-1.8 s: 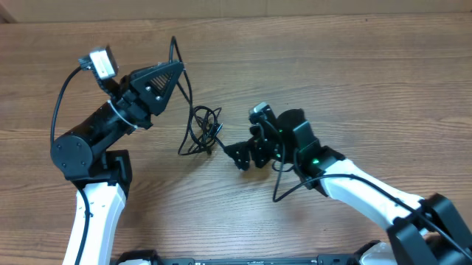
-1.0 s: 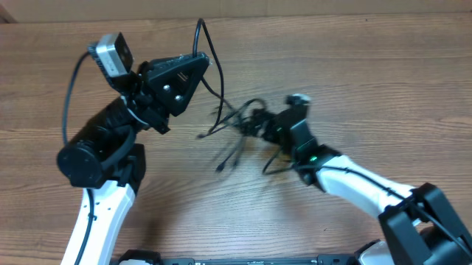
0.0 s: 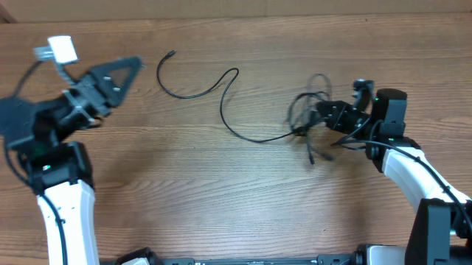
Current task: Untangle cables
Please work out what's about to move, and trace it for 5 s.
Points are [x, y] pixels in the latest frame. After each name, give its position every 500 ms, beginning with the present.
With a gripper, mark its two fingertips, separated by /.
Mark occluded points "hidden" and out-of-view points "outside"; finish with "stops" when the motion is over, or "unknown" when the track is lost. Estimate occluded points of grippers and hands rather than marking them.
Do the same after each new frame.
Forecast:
long black cable: [254, 107] [244, 114] [236, 119] [236, 119] [237, 119] [234, 116] [229, 112] [224, 109] [233, 132] [237, 134] [237, 135]
short black cable: [310, 120] [289, 124] [273, 127] [274, 127] [275, 127] [268, 125] [258, 122] [248, 119] [260, 149] stops
robot's left gripper: [141, 61]/[141, 61] [231, 106]/[233, 107] [240, 129]/[246, 131] [253, 138]/[261, 140] [265, 136]/[271, 139] [244, 128]/[244, 128] [230, 101]/[230, 101] [204, 88]/[204, 88] [186, 120]/[186, 120] [196, 129]/[196, 129] [200, 131]/[200, 131]
robot's right gripper: [318, 106]/[319, 106] [279, 113]/[279, 113] [277, 116]/[277, 116] [277, 116]/[277, 116] [277, 116]/[278, 116] [282, 119]/[285, 121] [291, 135]/[314, 151] [292, 138]/[315, 154] stops

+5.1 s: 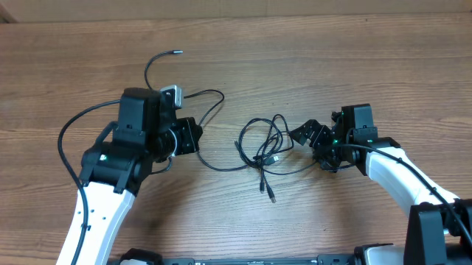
long black cable: [237, 135] [237, 135] [237, 135] [235, 132] [232, 131] [226, 132] stops
short black cable: [260, 149] [260, 149] [260, 149] [259, 147] [251, 144] [240, 143] [235, 144] stops
robot's left gripper: [201, 130]/[201, 130] [210, 141]/[242, 132] [187, 141]/[219, 137] [199, 148]/[199, 148] [199, 111]/[199, 111] [178, 113]/[178, 113] [182, 118]/[182, 118] [182, 118]/[182, 118] [182, 111]/[182, 111] stops
robot's right gripper: [292, 136]/[313, 155] [292, 136]/[313, 155] [292, 136]/[313, 155] [292, 136]/[313, 155] [292, 136]/[313, 155] [292, 134]/[313, 153] [284, 111]/[301, 125] [288, 81]/[306, 98] [263, 130]/[290, 150] [238, 141]/[266, 161] [238, 148]/[266, 168]

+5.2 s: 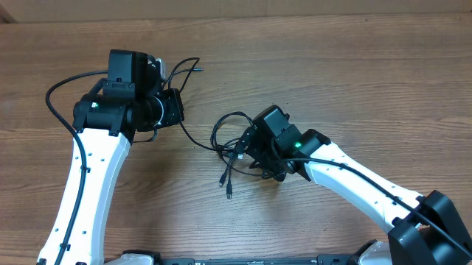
long black cable: [223, 131] [223, 132] [223, 134] [223, 135] [222, 135] [220, 131] [219, 127] stops
short black cable: [235, 144] [235, 144] [235, 144] [234, 145] [233, 141] [233, 138] [234, 132] [236, 126] [236, 124] [235, 127] [235, 131]
robot's left gripper: [181, 109]/[181, 109] [182, 116]/[182, 116] [183, 127]/[184, 127] [184, 130]/[184, 130] [180, 131]/[189, 128] [180, 137]/[212, 129] [205, 130]/[241, 133] [212, 128]/[238, 130] [218, 125]/[237, 127] [231, 117]/[247, 120] [244, 118]/[245, 118]
robot's right gripper: [239, 147]/[266, 167] [252, 135]/[268, 145] [254, 128]/[262, 131] [257, 139]/[257, 139] [255, 136]/[255, 136] [246, 123]/[246, 123] [235, 117]/[235, 117] [237, 107]/[237, 107] [239, 104]/[239, 104] stops

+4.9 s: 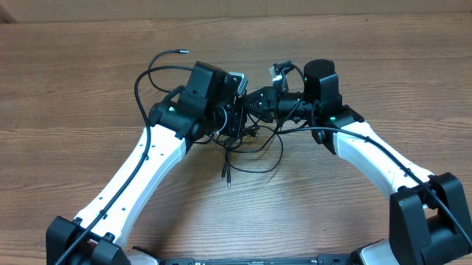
long black cable: [221, 124] [219, 127] [214, 126] [204, 122] [188, 112] [173, 103] [170, 102] [170, 104] [170, 105] stops
short black cable: [236, 130] [232, 135] [227, 131] [219, 124] [203, 111] [187, 97] [185, 96] [188, 99] [188, 105] [187, 113] [184, 110]
robot's left gripper: [244, 118]/[244, 118] [240, 125]/[240, 125] [237, 117]/[237, 117] [254, 95]/[254, 95] [205, 62]/[205, 62] [189, 64]/[190, 64] [187, 70]/[187, 70] [186, 75]/[186, 75] [186, 92]/[186, 92] [184, 98]/[184, 98] [179, 93]/[180, 93]
robot's right gripper: [238, 103]/[238, 103] [241, 98]/[249, 108] [251, 116]/[270, 133] [226, 127]/[252, 140] [267, 123]/[292, 142] [319, 106]/[336, 133] [311, 78]/[325, 101] [277, 79]/[292, 97] [264, 118]/[288, 138] [251, 132]/[279, 148] [253, 133]/[283, 146]

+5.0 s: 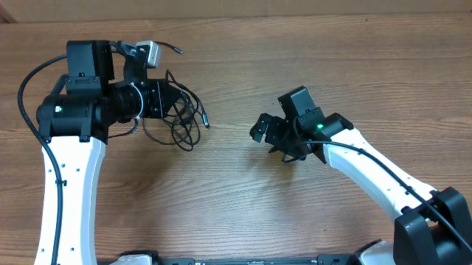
long black cable: [170, 107] [175, 109] [187, 119] [200, 128] stops
short black cable: [184, 110] [198, 108] [200, 111] [202, 114] [199, 118] [194, 120] [193, 120] [192, 121] [190, 114] [187, 104] [186, 95]
robot's left gripper: [179, 93]/[180, 93] [205, 96]/[205, 96] [214, 96]/[214, 97] [189, 86]/[189, 86] [177, 80]/[177, 80] [164, 79]/[164, 79] [163, 79]/[163, 79] [162, 76]/[162, 76] [159, 70]/[159, 70] [156, 47]/[156, 47] [156, 33]/[156, 33]
robot's right gripper: [253, 133]/[283, 146] [222, 113]/[249, 112] [227, 105]/[259, 109] [323, 94]/[346, 119] [313, 91]/[336, 113] [289, 102]/[312, 120] [287, 79]/[310, 89] [256, 123]/[279, 117] [207, 154]/[234, 133] [202, 142]/[222, 130] [197, 134]/[212, 124]

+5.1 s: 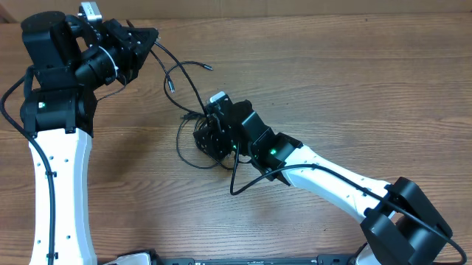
long black cable: [202, 130] [206, 133] [217, 138] [225, 141] [231, 140] [234, 138] stops
short black cable: [186, 93] [205, 96] [243, 97] [270, 84] [315, 67] [347, 65] [384, 89] [435, 128] hidden hidden hidden
robot's left gripper: [156, 32]/[156, 32] [154, 61]/[165, 37] [200, 102]/[233, 98] [227, 131]/[242, 133] [225, 136]/[241, 138] [225, 136]/[241, 138] [225, 136]/[241, 138] [224, 135]/[241, 138] [219, 135]/[233, 138] [218, 135]/[233, 138] [214, 133]/[238, 137]
robot's right gripper: [199, 133]/[209, 127] [208, 121]/[209, 121] [241, 78]/[241, 78] [274, 43]/[274, 43] [367, 0]/[367, 0] outside [454, 12]/[454, 12] outside outside outside outside

